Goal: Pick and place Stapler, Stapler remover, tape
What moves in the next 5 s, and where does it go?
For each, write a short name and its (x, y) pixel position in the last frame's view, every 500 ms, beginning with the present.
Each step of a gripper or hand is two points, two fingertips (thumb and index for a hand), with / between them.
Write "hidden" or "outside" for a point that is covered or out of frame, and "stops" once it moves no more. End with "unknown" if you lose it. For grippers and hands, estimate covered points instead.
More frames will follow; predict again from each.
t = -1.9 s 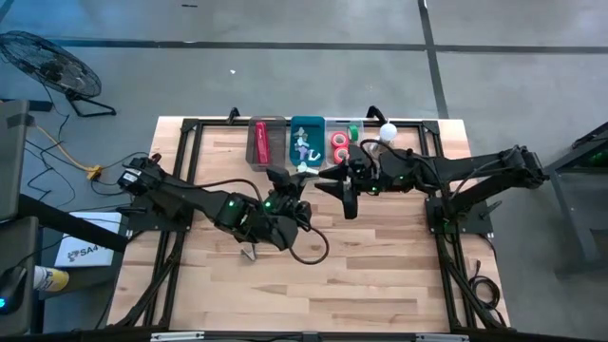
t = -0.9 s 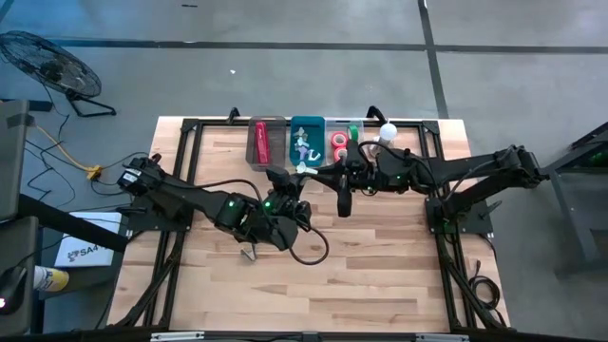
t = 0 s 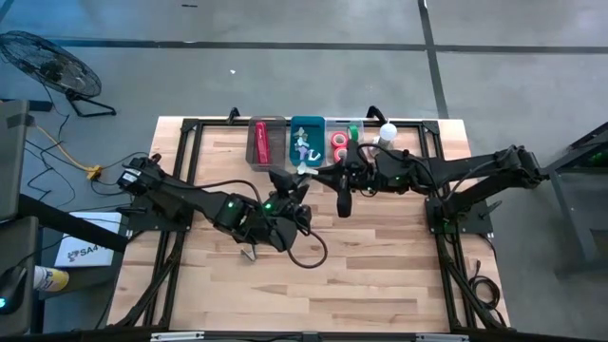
white staple remover: (307, 170) (310, 165) (314, 159) (317, 153) (319, 144) (311, 136) (304, 135) (306, 141) (307, 142) (311, 142) (312, 142)
robot's left gripper: (306, 170)/(308, 181) (305, 168)/(307, 181) (302, 165)/(304, 177) (292, 156)/(295, 169) (250, 129)/(258, 144) (220, 121)/(230, 139) (214, 125)/(223, 144) (212, 126)/(222, 144) (213, 128)/(222, 146) (214, 130)/(223, 148) (214, 134)/(222, 152)
robot's right gripper: (313, 176)/(313, 174) (315, 172)/(315, 170) (319, 165)/(320, 164) (322, 160)/(323, 158) (324, 150)/(325, 149) (317, 142)/(318, 141) (305, 138)/(306, 137) (310, 139)/(313, 139) (307, 142)/(311, 141) (308, 130)/(312, 128) (309, 130)/(313, 128)

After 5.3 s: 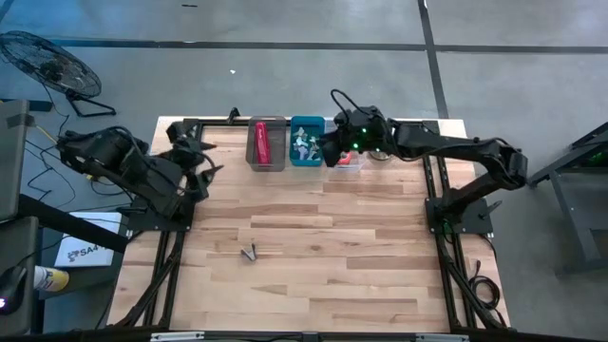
robot's left gripper: (217, 144)/(223, 162) (224, 173)/(229, 189) (231, 207)/(236, 221) (229, 223)/(237, 234) (218, 224)/(231, 229) (222, 233)/(236, 236) (222, 242)/(236, 244) (233, 248)/(247, 248) (234, 252)/(248, 251) (237, 253)/(244, 252) (240, 251)/(241, 251)
robot's right gripper: (314, 140)/(318, 136) (320, 171)/(325, 161) (326, 191)/(332, 178) (331, 199)/(338, 186) (332, 199)/(341, 188) (332, 201)/(341, 191) (332, 200)/(342, 191) (332, 199)/(341, 189) (332, 203)/(340, 192) stops

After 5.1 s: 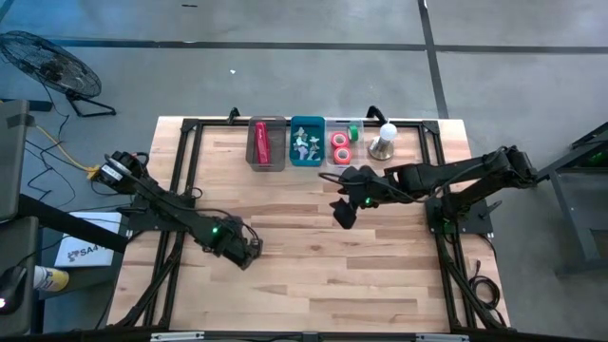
dark metal staple remover: hidden hidden (289, 222) (301, 209) (305, 208) (306, 207) (304, 209) (305, 194) (306, 175) (306, 150) (304, 137)
black floor fan: (55, 70) (55, 70) (55, 70) (55, 70) (55, 70) (55, 70) (55, 70) (55, 70) (55, 70) (57, 70) (82, 61)
hand on the right: outside outside outside outside outside outside outside outside (89, 40)/(95, 45) (77, 53)/(81, 58) (77, 63)/(79, 69)
robot's left gripper: (240, 250)/(241, 250) (258, 235)/(259, 235) (284, 217)/(284, 217) (293, 200)/(293, 200) (296, 198)/(296, 199) (298, 200)/(298, 200) (299, 201)/(299, 201) (295, 192)/(299, 202) (274, 169)/(282, 182) (235, 148)/(242, 160) (226, 163)/(231, 174)
robot's right gripper: (330, 205)/(337, 194) (323, 208)/(327, 194) (317, 218)/(318, 201) (309, 216)/(308, 198) (307, 221)/(304, 202) (307, 218)/(304, 205) (306, 215)/(306, 213) (305, 209)/(305, 207) (304, 184)/(304, 182) (308, 147)/(308, 145) (300, 138)/(301, 136)

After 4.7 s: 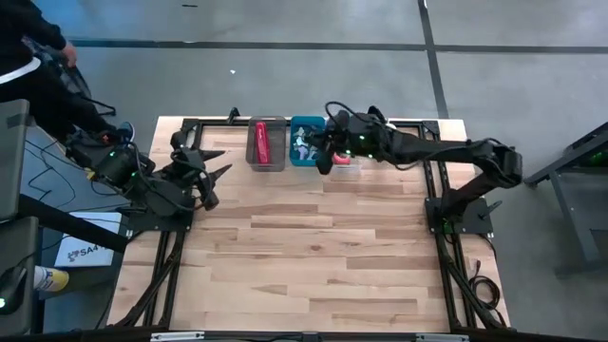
dark metal staple remover: (306, 139) (303, 136) (304, 140) (303, 145) (300, 148) stops
black floor fan: (59, 69) (98, 56) (133, 61) (136, 61) (133, 64) stops
hand on the right: (68, 62)/(72, 66) (83, 64)/(84, 70) (122, 36)/(130, 45) (118, 39)/(126, 47) (115, 41)/(121, 51) (114, 38)/(120, 48) (113, 33)/(118, 43) outside outside outside outside
robot's left gripper: (226, 150)/(233, 162) (232, 179)/(235, 189) (237, 199)/(236, 208) (240, 204)/(238, 212) (240, 204)/(239, 212) (240, 206)/(240, 214) (244, 207)/(243, 213) (248, 183)/(247, 186) (246, 175)/(245, 178) stops
robot's right gripper: (306, 139)/(307, 137) (300, 135)/(301, 134) (304, 142)/(305, 141) (303, 146)/(307, 145) (303, 154)/(308, 149) (313, 177)/(316, 169) (346, 195)/(344, 186) (371, 190)/(369, 182) (378, 192)/(376, 184) stops

